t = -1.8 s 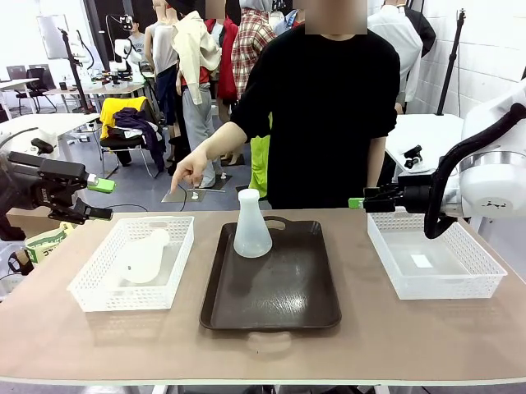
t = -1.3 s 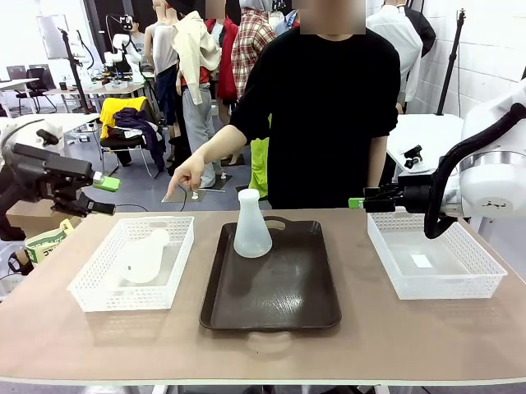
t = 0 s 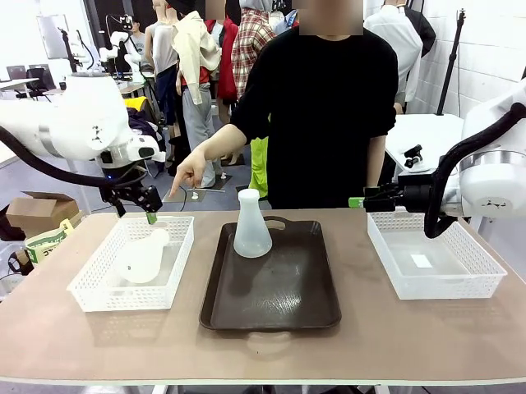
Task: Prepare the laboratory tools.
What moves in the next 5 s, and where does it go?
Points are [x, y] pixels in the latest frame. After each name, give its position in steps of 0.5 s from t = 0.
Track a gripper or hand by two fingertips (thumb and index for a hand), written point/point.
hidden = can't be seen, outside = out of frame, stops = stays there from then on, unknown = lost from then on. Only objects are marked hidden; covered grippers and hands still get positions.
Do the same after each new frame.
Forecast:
large translucent white conical flask: [143, 258] [143, 258] [143, 258] [143, 258] [142, 258] [141, 259] [141, 259] [141, 259] [140, 256] [138, 251] [136, 246]
hand on the left: [186, 181]/[170, 196] [187, 182]/[173, 199] [190, 182]/[177, 199] [193, 182]/[182, 199] [219, 187]/[209, 199] [244, 192]/[236, 198] [266, 205]/[259, 212] stops
robot's left gripper: [152, 223]/[124, 216] [164, 228]/[134, 225] [169, 239]/[140, 237] [170, 245]/[142, 243] [172, 245]/[148, 244] [168, 246]/[152, 246] [168, 247]/[152, 247] [168, 247]/[152, 246] [168, 247]/[152, 246] [168, 247]/[152, 246] [170, 241]/[154, 242]

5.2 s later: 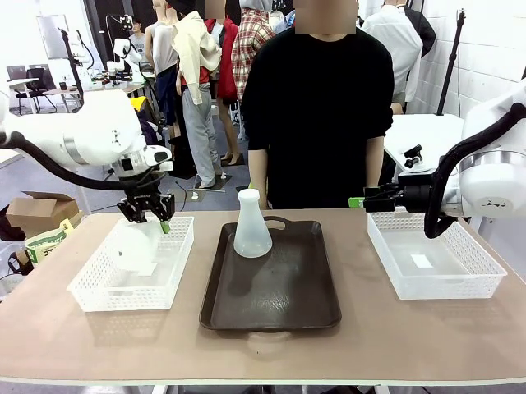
large translucent white conical flask: [135, 244] [124, 234] [118, 229] [119, 229] [119, 229] [126, 226] [142, 214] [155, 202] [141, 207] [153, 210] [208, 231]
hand on the left: [266, 206]/[261, 214] [266, 206]/[260, 214] [267, 205]/[261, 212] [270, 204]/[263, 211] [269, 204]/[262, 211] [267, 204]/[260, 211] [257, 205]/[249, 212] [243, 208]/[235, 214] [240, 212]/[233, 218] stops
hand on the right: outside outside [344, 184]/[346, 193] [317, 179]/[318, 199] [311, 189]/[309, 222] [312, 185]/[307, 222] [312, 183]/[306, 219] stops
robot's left gripper: [167, 233]/[150, 234] [160, 216]/[143, 216] [156, 215]/[139, 214] [157, 216]/[140, 215] [157, 216]/[140, 215] [160, 214]/[144, 214] [189, 195]/[179, 194] [191, 182]/[196, 179] [171, 183]/[183, 180] [172, 187]/[186, 184] [217, 215]/[231, 202]

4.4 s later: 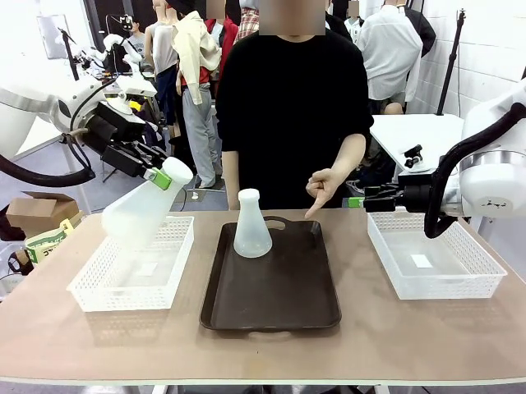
large translucent white conical flask: [144, 206] [189, 227] [233, 241] [239, 244] [253, 250] [263, 257] [264, 260] [261, 262] stops
hand on the right: [310, 181]/[306, 217] [310, 180]/[306, 217] [311, 178]/[309, 210] [323, 179]/[326, 195] [334, 194]/[338, 203] [340, 204]/[344, 212] outside outside outside outside outside
robot's left gripper: [171, 186]/[185, 183] [204, 211]/[220, 200] [245, 224]/[256, 208] [247, 228]/[259, 213] [260, 233]/[270, 218] [275, 238]/[283, 224] [276, 244]/[283, 230] [266, 249]/[277, 228] [261, 248]/[273, 226] stops

